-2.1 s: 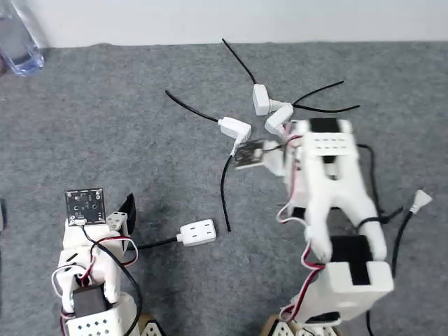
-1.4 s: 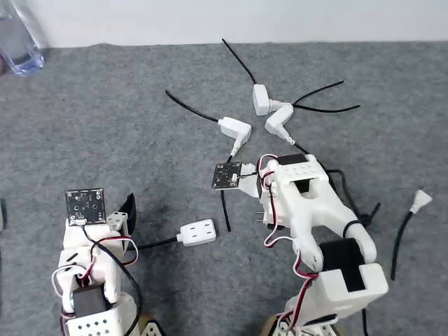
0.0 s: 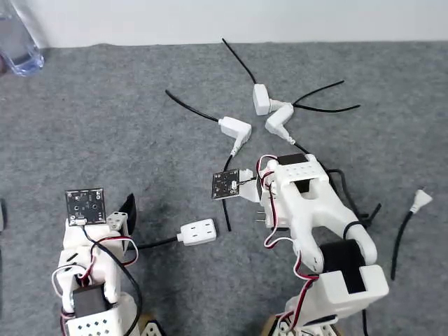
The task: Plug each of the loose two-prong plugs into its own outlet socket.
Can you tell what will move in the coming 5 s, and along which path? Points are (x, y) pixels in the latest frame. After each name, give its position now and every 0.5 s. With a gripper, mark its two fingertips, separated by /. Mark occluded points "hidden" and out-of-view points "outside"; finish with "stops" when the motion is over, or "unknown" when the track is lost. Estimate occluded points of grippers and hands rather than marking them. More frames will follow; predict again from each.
white two-prong plug with black cord: (290, 218) (283, 216) (276, 214) (266, 223) hidden hidden hidden hidden hidden hidden hidden
left gripper: (97, 195)/(132, 193) (105, 195)/(142, 194) (113, 195)/(151, 194) (132, 183)/(170, 184) (152, 182)/(184, 183) (173, 189)/(202, 190) (185, 199)/(220, 198) (179, 196)/(219, 191) (178, 195)/(218, 191) (176, 194)/(217, 189) (175, 192)/(216, 187)
right gripper: (277, 223)/(277, 210) (269, 221)/(270, 207) (261, 218)/(263, 205) (250, 226)/(252, 213) (241, 222)/(245, 209) (237, 218)/(242, 204) (239, 214)/(243, 201) (242, 212)/(246, 199) (242, 213)/(246, 200) (240, 211)/(244, 198) (238, 210)/(242, 197)

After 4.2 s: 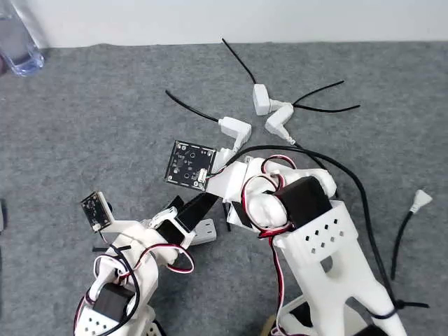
white two-prong plug with black cord: hidden hidden hidden hidden hidden hidden (281, 206) (314, 207) (309, 195) (305, 217) (309, 223)
left gripper: (178, 195)/(218, 191) (175, 192)/(216, 187) (175, 192)/(216, 187) (175, 193)/(215, 189) (175, 194)/(214, 192) (174, 194)/(216, 185) (174, 194)/(217, 180) stops
right gripper: (242, 213)/(246, 200) (238, 210)/(242, 197) (238, 210)/(242, 197) (237, 210)/(241, 197) (235, 210)/(239, 197) (242, 209)/(246, 196) (268, 209)/(272, 196) (297, 209)/(301, 195) (299, 197)/(303, 184) (294, 220)/(297, 207) (298, 225)/(303, 212)

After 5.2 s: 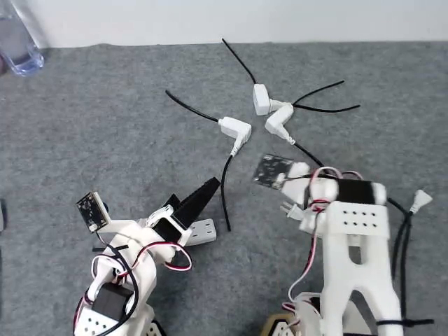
white two-prong plug with black cord: (313, 222) (308, 234) (310, 230) (313, 230) (315, 229) (316, 225) (315, 223) (314, 224) hidden hidden hidden
right gripper: (302, 223)/(307, 211) (293, 228)/(296, 215) (296, 224)/(300, 211) (299, 222)/(302, 209) (301, 220)/(306, 204) (303, 212)/(311, 191) (305, 206)/(315, 181) (303, 211)/(313, 186) (298, 223)/(308, 198) (294, 232)/(304, 206) (297, 226)/(306, 201)

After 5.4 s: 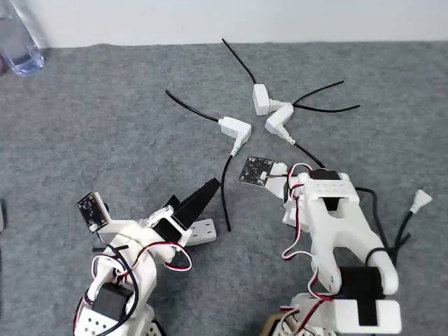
white two-prong plug with black cord: (314, 224) hidden (314, 222) (314, 220) (314, 220) (314, 220) (314, 224) hidden hidden (288, 233) (286, 231)
left gripper: (174, 195)/(217, 181) (174, 195)/(217, 181) (174, 195)/(217, 181) (173, 195)/(217, 181) (173, 195)/(216, 181) (164, 192)/(207, 174) (162, 192)/(204, 173) (162, 192)/(204, 173) (173, 200)/(220, 188) (178, 203)/(225, 197) (177, 201)/(224, 196)
right gripper: (298, 222)/(307, 197) (297, 225)/(306, 200) (297, 223)/(307, 200) (299, 222)/(306, 207) (298, 221)/(304, 208) (298, 220)/(304, 208) (298, 219)/(304, 207) (295, 214)/(302, 201) (274, 218)/(281, 205) (250, 220)/(256, 208) (243, 218)/(250, 206)

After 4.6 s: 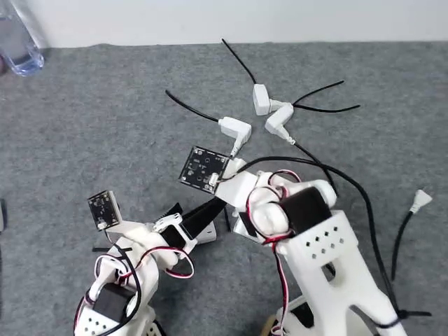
white two-prong plug with black cord: (288, 233) (286, 231) hidden hidden hidden hidden hidden hidden hidden (318, 251) (318, 251)
right gripper: (246, 220)/(252, 208) (243, 218)/(249, 205) (244, 209)/(250, 197) (239, 215)/(246, 202) (242, 219)/(248, 206) (245, 223)/(251, 210) (249, 222)/(256, 210) (255, 221)/(261, 208) (263, 222)/(269, 210) (284, 235)/(289, 222) (288, 246)/(293, 231)

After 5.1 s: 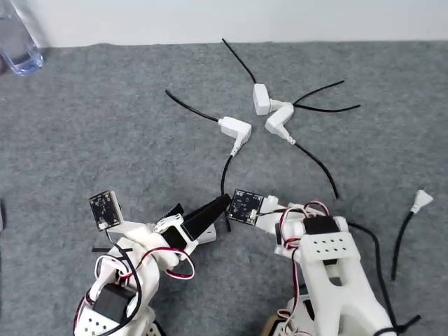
right gripper: (288, 249)/(293, 233) (287, 237)/(296, 219) (286, 228)/(298, 208) (288, 220)/(301, 201) (292, 211)/(306, 192) (294, 208)/(308, 189) (287, 216)/(301, 196) (284, 220)/(297, 200) (285, 221)/(298, 201) (287, 224)/(297, 203) (289, 229)/(294, 206)

